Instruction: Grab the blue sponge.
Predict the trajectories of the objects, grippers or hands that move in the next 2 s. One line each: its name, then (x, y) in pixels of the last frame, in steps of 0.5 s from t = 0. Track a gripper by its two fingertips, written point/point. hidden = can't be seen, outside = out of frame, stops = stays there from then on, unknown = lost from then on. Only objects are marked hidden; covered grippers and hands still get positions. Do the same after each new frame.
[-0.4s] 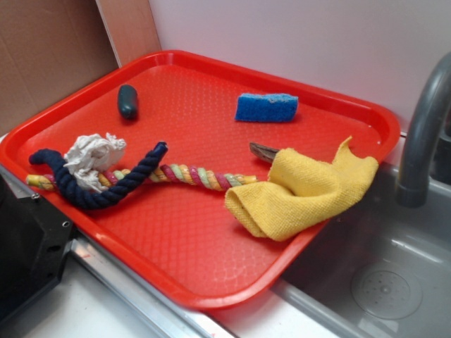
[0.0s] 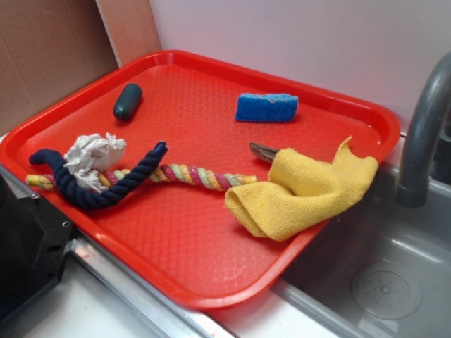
robot's right gripper: outside (141, 21)/(164, 40) (226, 59)/(243, 83) (264, 104)/(276, 130) (252, 97)/(262, 114)

